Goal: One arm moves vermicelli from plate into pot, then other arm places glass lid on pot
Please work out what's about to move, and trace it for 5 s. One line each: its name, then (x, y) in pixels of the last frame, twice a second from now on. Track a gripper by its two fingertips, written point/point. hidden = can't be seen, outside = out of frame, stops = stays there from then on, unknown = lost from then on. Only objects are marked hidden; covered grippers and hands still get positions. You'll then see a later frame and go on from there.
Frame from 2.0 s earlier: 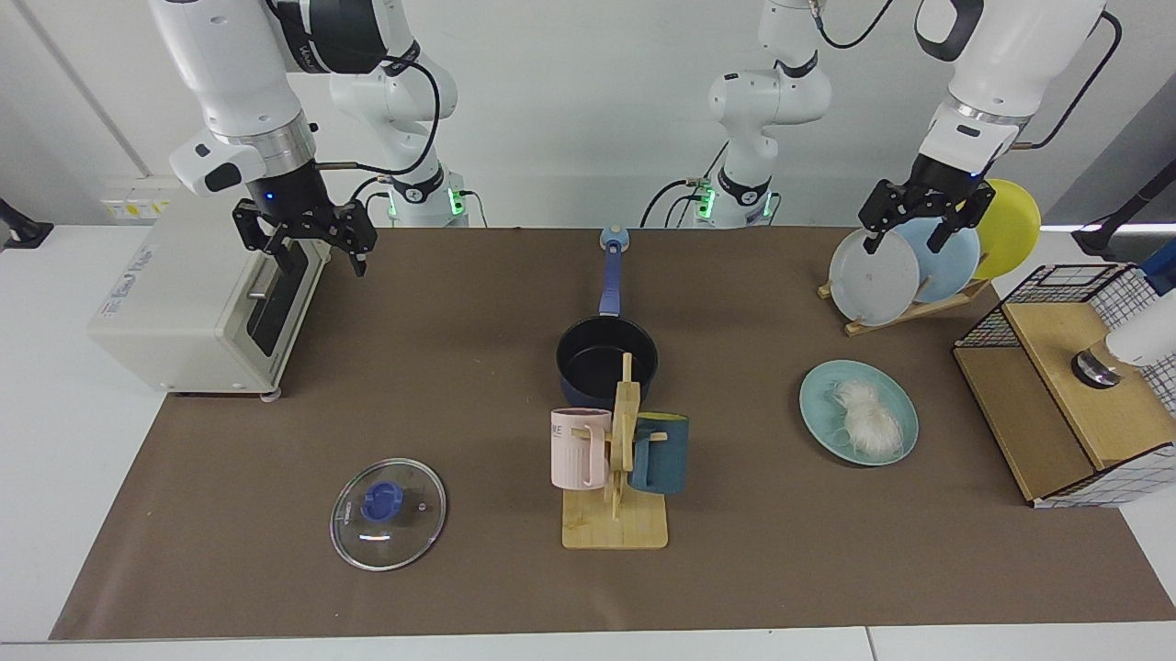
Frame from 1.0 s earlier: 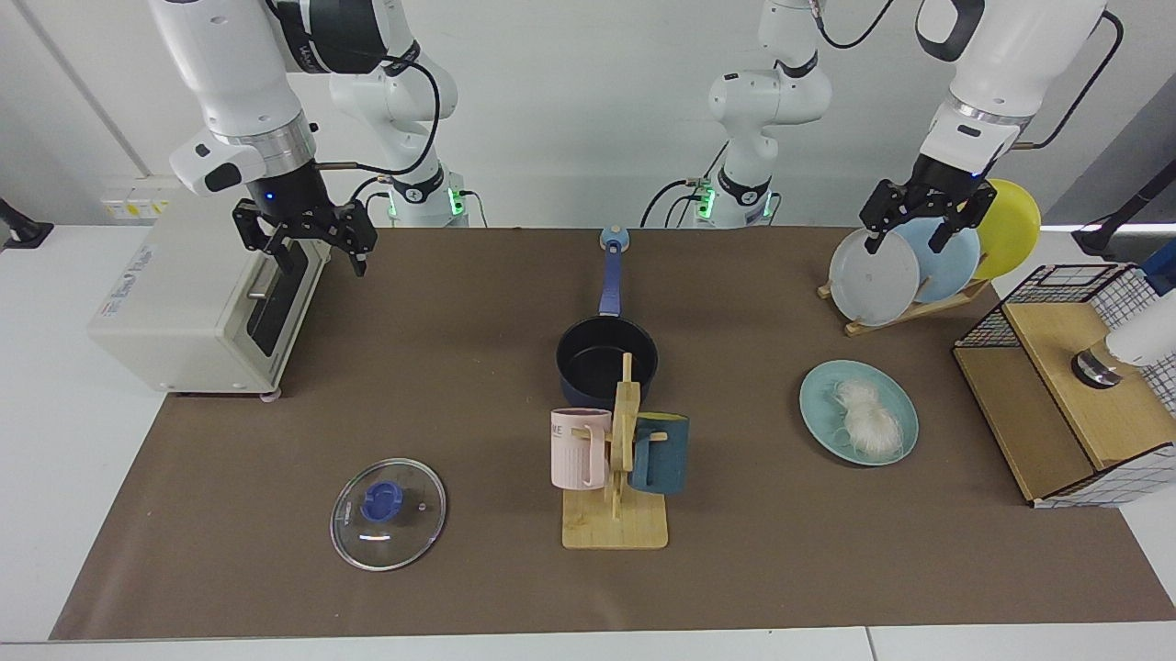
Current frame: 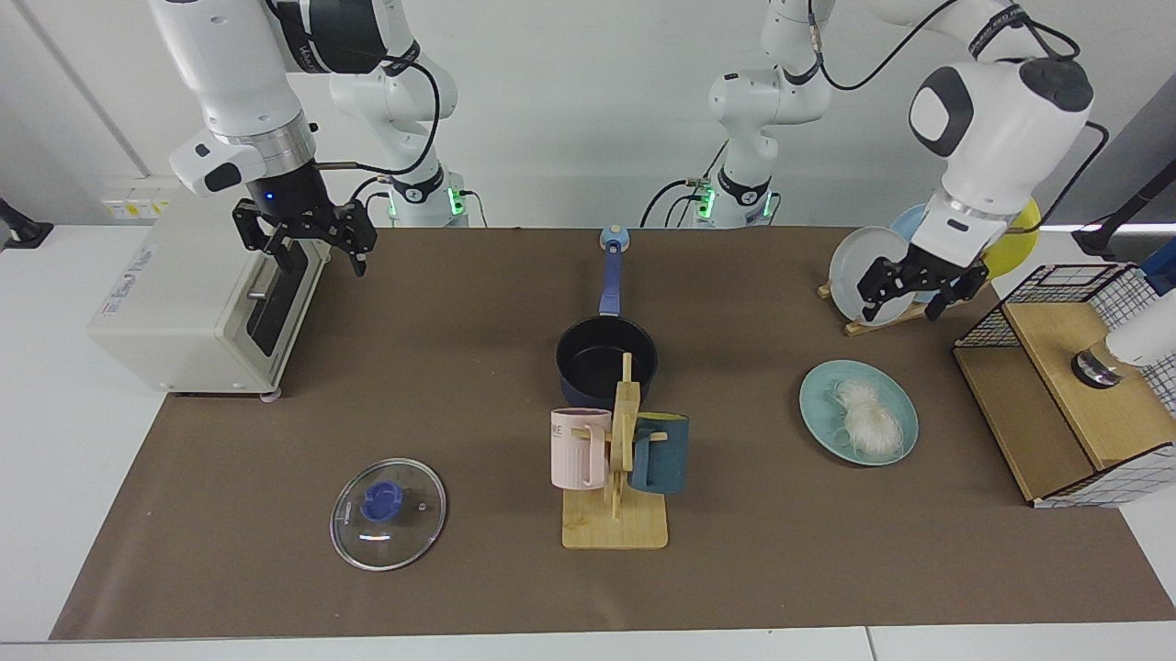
white vermicelli bundle: (867, 420) (867, 420) (869, 423) (875, 419) (866, 387) (758, 318) (656, 326) (618, 361) (611, 368) stops
left gripper: (292, 270)/(360, 275) (292, 270)/(360, 275) (292, 270)/(360, 275) (292, 270)/(360, 275) (292, 270)/(360, 275) (292, 270)/(360, 275) (269, 266)/(342, 270) (259, 361)/(336, 363) (322, 473)/(392, 469) (343, 500)/(404, 492) (348, 509)/(410, 500)
right gripper: (867, 319)/(932, 319) (850, 384)/(900, 382) (843, 420)/(882, 415) (848, 418)/(877, 413) (841, 378)/(860, 375) (738, 303)/(758, 301) (638, 314)/(658, 314) (599, 349)/(618, 350) (593, 355)/(611, 357) stops

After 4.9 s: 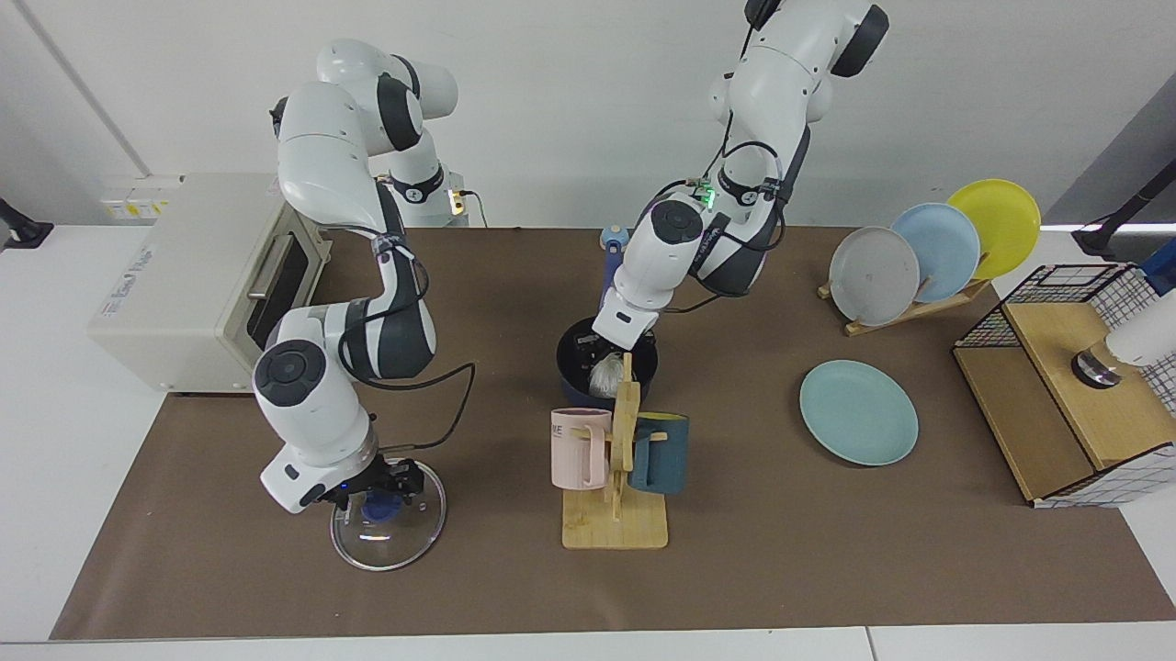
glass lid with blue knob: (388, 514) (388, 514) (386, 514) (386, 514) (381, 488) (382, 422) (441, 368) (534, 348) (586, 349) (593, 359) (598, 363)
left gripper: (347, 509)/(408, 499) (351, 510)/(415, 501) (362, 509)/(397, 503) (362, 509)/(397, 503) (356, 481)/(393, 475) (355, 413)/(393, 409) (416, 354)/(455, 353) (514, 331)/(552, 330) (569, 331)/(606, 329) (574, 343)/(612, 341) (581, 346)/(617, 344)
right gripper: (590, 360)/(608, 362) (581, 360)/(629, 367) (624, 327)/(686, 329) (708, 313)/(769, 304) (828, 274)/(894, 271) (857, 264)/(922, 264) stops

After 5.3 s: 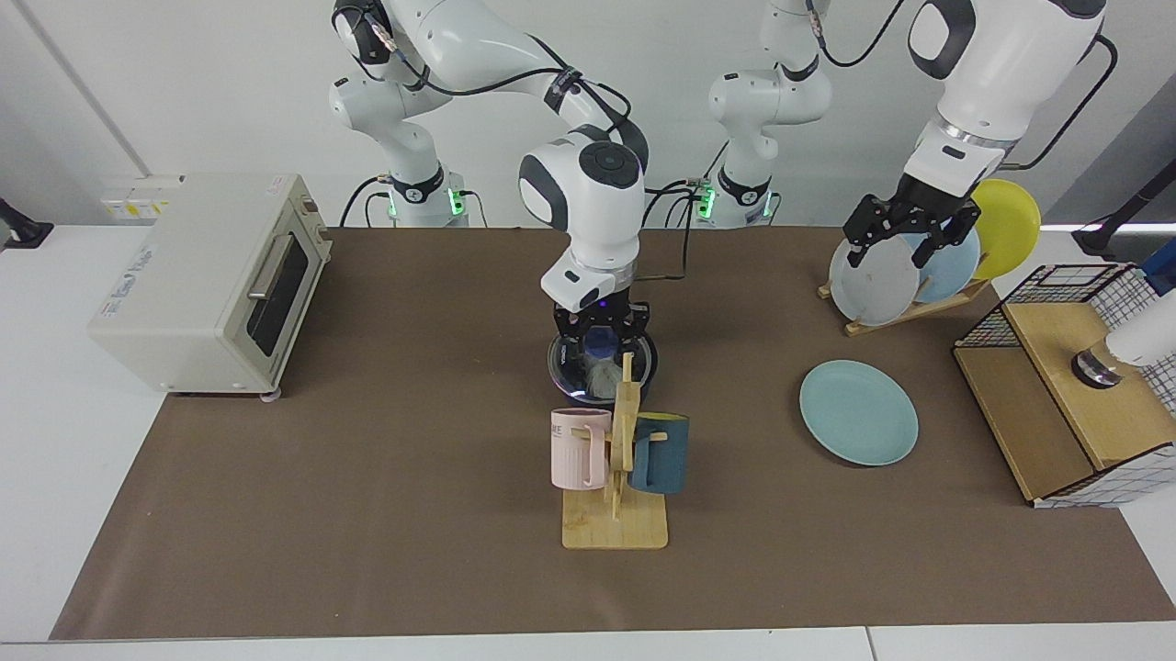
left gripper: (582, 347)/(619, 345) (584, 347)/(621, 345) (586, 346)/(623, 345) (591, 343)/(629, 343) (586, 345)/(631, 345) (573, 349)/(635, 349) (517, 330)/(585, 331) (439, 332)/(509, 335) (409, 323)/(479, 327) (358, 265)/(429, 270) (342, 274)/(411, 277)

